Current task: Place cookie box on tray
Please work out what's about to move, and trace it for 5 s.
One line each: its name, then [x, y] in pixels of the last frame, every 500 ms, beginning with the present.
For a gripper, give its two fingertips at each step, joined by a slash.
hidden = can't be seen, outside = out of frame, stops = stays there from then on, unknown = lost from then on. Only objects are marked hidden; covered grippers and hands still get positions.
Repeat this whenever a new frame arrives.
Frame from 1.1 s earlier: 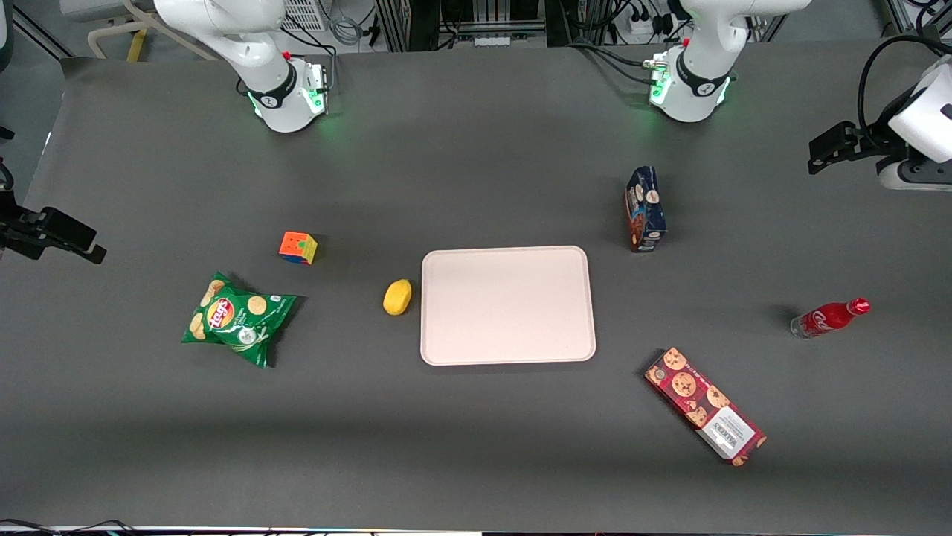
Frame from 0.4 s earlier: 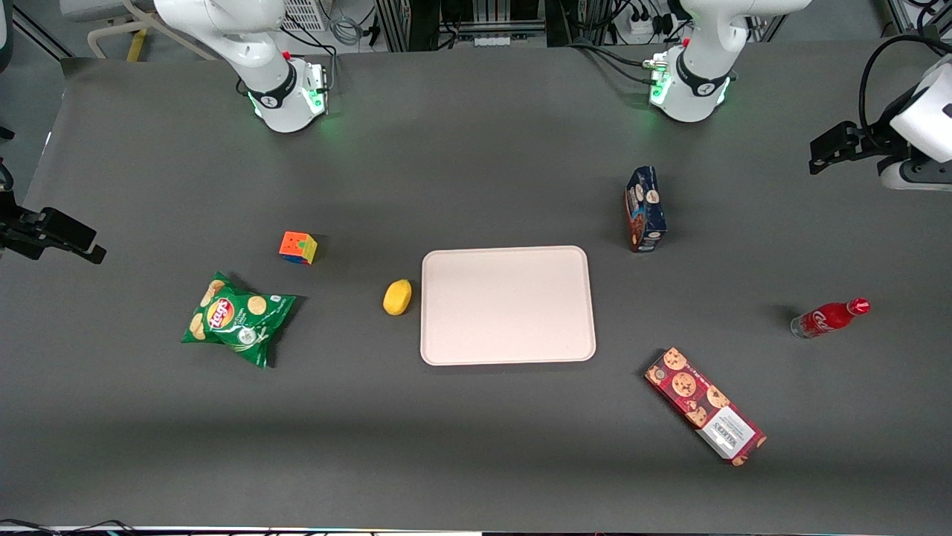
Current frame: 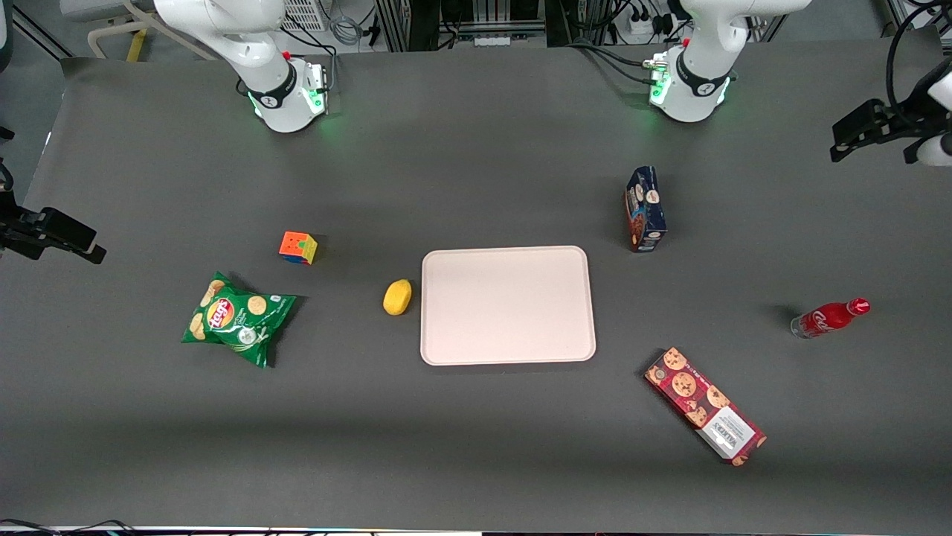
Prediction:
blue cookie box: [644, 208] [644, 208] [644, 208] [644, 208] [644, 208] [648, 218] [656, 243] [693, 234] [617, 261] hidden [577, 287]
right gripper: [833, 158]/[835, 134] [769, 110]/[769, 88] [677, 167]/[675, 152] [640, 194]/[639, 176] [635, 207]/[640, 193] [637, 215]/[653, 208] [641, 229]/[662, 222] [674, 217]/[702, 207] [589, 264]/[611, 258] [565, 287]/[587, 284] [585, 278]/[603, 270]

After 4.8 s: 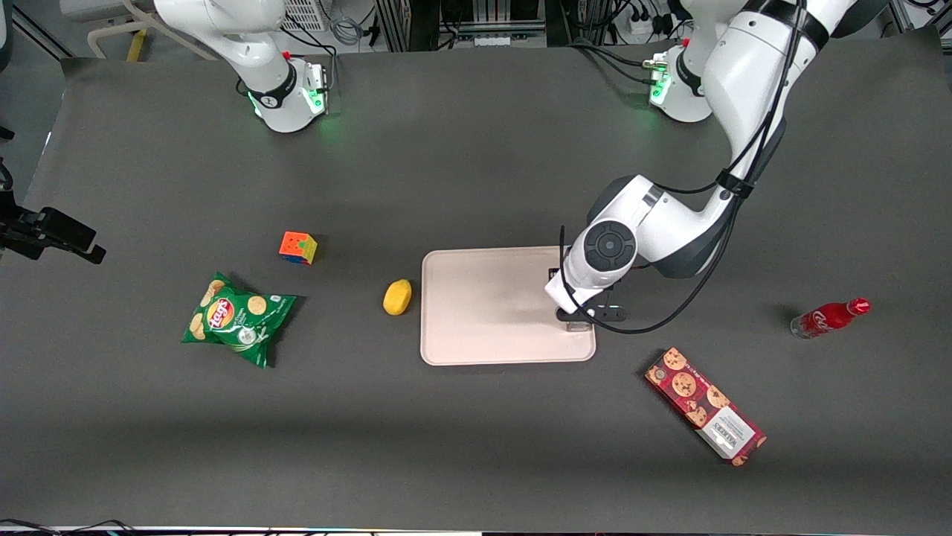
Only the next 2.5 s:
right gripper: [564, 287]/[588, 284] [617, 264]/[626, 248] [734, 183]/[731, 160] [788, 152]/[788, 128] [785, 150]/[783, 126] [788, 138]/[787, 113]

